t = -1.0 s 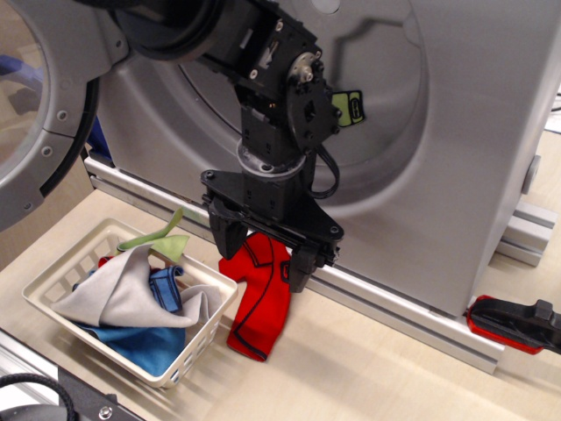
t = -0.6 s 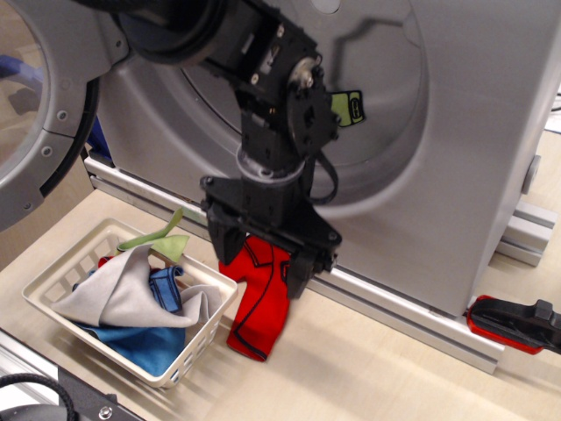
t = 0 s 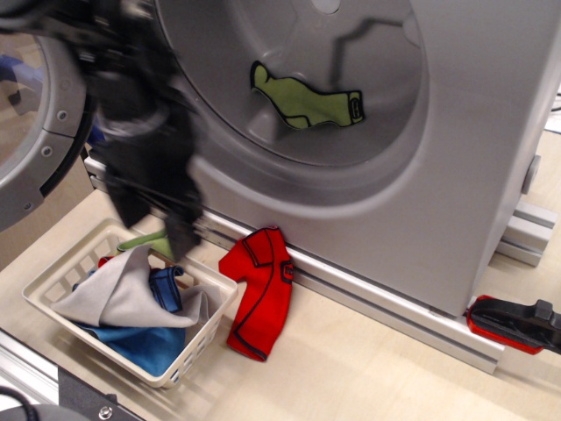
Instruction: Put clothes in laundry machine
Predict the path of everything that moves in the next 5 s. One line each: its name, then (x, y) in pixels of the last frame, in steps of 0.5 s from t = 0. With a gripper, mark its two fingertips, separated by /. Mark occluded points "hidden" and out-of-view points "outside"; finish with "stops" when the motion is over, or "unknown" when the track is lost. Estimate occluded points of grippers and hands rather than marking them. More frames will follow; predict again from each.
light gray cloth: (131, 296) (132, 299) (133, 314) (134, 326) (134, 330) (132, 296) (143, 265) (189, 219) (257, 149) (290, 135) (316, 121)
blue garment with dark trim: (145, 286) (144, 288) (140, 300) (139, 312) (140, 315) (140, 278) (145, 242) (187, 198) (257, 134) (290, 120) (316, 108)
light green cloth: (160, 240) (160, 240) (160, 239) (159, 254) (163, 265) (167, 219) (167, 171) (207, 119) (272, 57) (303, 45) (317, 39)
small red cloth: (118, 268) (119, 269) (124, 279) (134, 299) (144, 307) (141, 267) (142, 228) (183, 184) (256, 117) (292, 103) (316, 93)
black robot gripper: (129, 226)/(180, 259) (97, 235)/(137, 265) (107, 276)/(145, 306) (124, 309)/(152, 330) (144, 327)/(156, 336) (142, 281)/(155, 289) (147, 246)/(161, 253) (193, 200)/(207, 208) (264, 131)/(277, 136) (299, 117)/(312, 121) (323, 105)/(336, 110)

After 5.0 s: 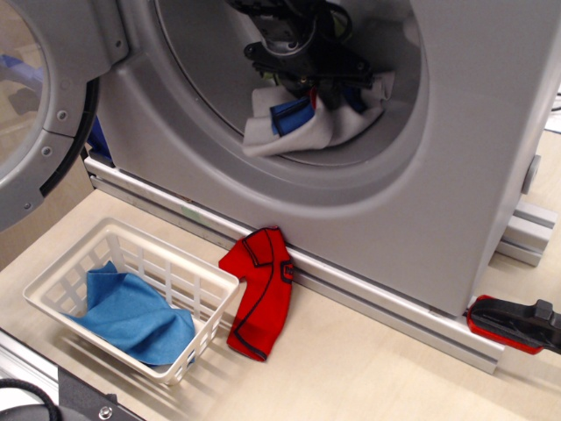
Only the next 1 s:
light gray cloth: (316, 121) (310, 129) (302, 149)
blue garment with dark trim: (316, 108) (314, 118) (305, 136)
light green cloth: (317, 39) (321, 52) (302, 72)
small red cloth: (316, 93) (310, 101) (292, 123)
black robot gripper: (323, 105)/(336, 110) (312, 107)/(335, 115) (260, 119)/(320, 135)

